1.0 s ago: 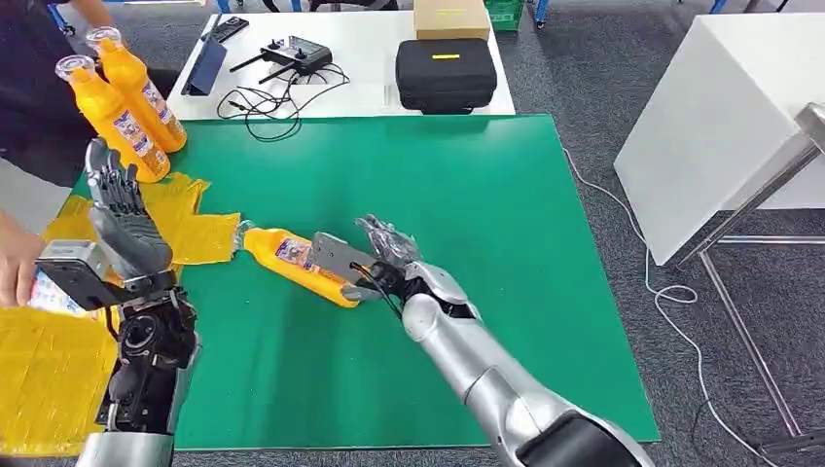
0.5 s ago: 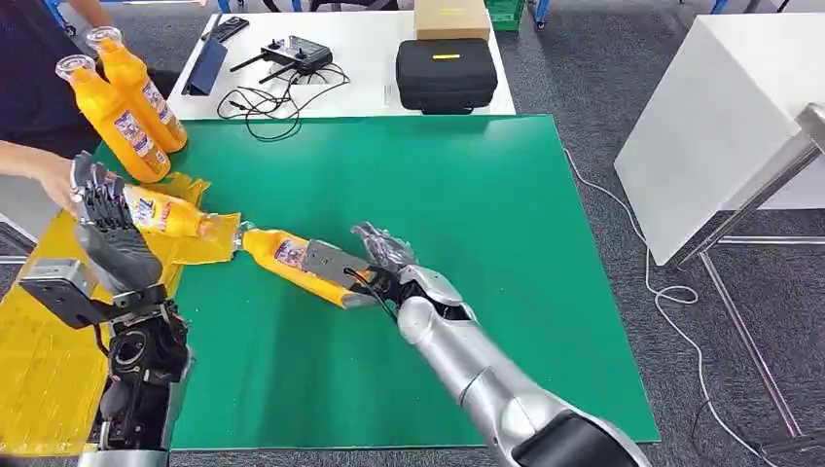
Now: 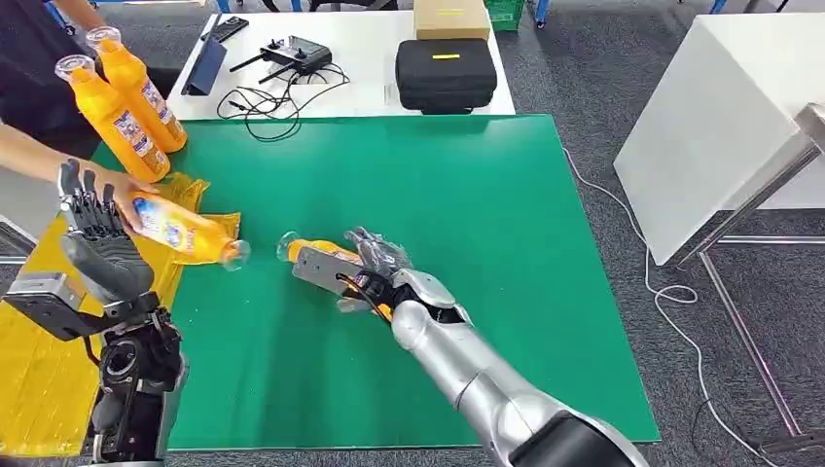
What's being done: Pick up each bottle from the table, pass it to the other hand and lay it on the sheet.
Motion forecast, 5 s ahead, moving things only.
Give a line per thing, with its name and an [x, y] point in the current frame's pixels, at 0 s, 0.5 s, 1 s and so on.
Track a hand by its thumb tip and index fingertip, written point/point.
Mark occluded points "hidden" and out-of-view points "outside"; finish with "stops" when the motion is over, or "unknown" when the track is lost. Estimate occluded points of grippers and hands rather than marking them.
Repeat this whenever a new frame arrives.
orange bottle with clear cap: [340, 275] [342, 273] [342, 278] [343, 282] [343, 285] [343, 285] [331, 295] [332, 295] [346, 303] [346, 302] [339, 203]
orange bottle with clear cap: [178, 228] [13, 124] [43, 116] [73, 108] [97, 102] [97, 102] [97, 102] [171, 203] [119, 190] [93, 99] [89, 98]
left robot hand: [70, 160]/[66, 182] [58, 166]/[54, 191] [55, 166]/[51, 190] [52, 165]/[48, 190] [45, 160]/[39, 187] [37, 155]/[32, 182] [32, 157]/[27, 184] [29, 160]/[24, 187] [27, 157]/[23, 187] [37, 161]/[30, 188] [134, 239]/[157, 200]
right robot hand: [339, 304]/[346, 233] [353, 313]/[362, 248] [361, 317]/[373, 257] [369, 320]/[384, 267] [375, 323]/[393, 273] [375, 323]/[393, 271] [355, 328]/[371, 270] [357, 330]/[372, 276] [365, 335]/[376, 288] [365, 333]/[378, 285] [360, 249]/[371, 194]
human hand: [157, 191]/[139, 228] [13, 142]/[46, 159] [45, 139]/[70, 156] [77, 136]/[93, 153] [103, 134]/[112, 151] [103, 134]/[112, 151] [103, 133]/[112, 150] [158, 188]/[149, 218] [101, 175]/[98, 212] [98, 129]/[108, 146] [97, 132]/[107, 148]

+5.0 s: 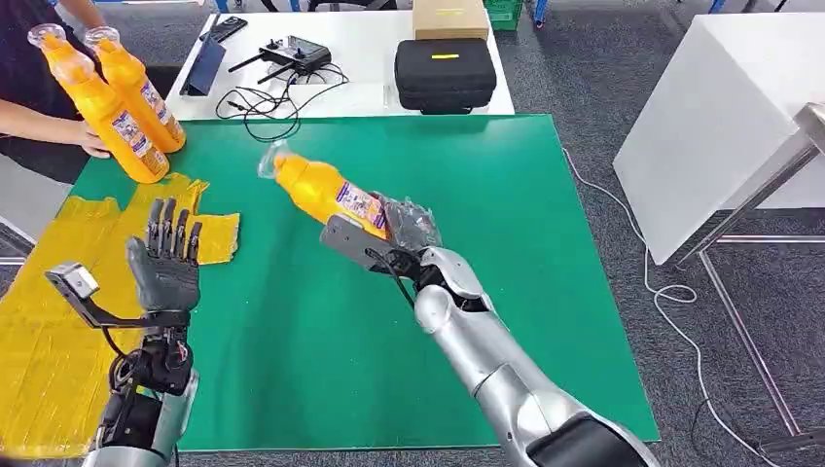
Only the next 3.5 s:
orange bottle with clear cap: [339, 203] [324, 191] [279, 213] [249, 240] [243, 255] [225, 254] [129, 233] [67, 279]
left robot hand: [134, 239]/[157, 200] [190, 241]/[212, 196] [218, 242]/[243, 189] [231, 246]/[246, 194] [247, 253]/[241, 210] [249, 244]/[216, 212] [167, 228]/[91, 208] [103, 281]/[64, 227]
right robot hand: [360, 249]/[371, 194] [344, 246]/[358, 185] [303, 275]/[316, 208] [278, 301]/[287, 232] [275, 312]/[280, 243] [286, 315]/[288, 240] [315, 279]/[318, 214] [339, 250]/[342, 183]

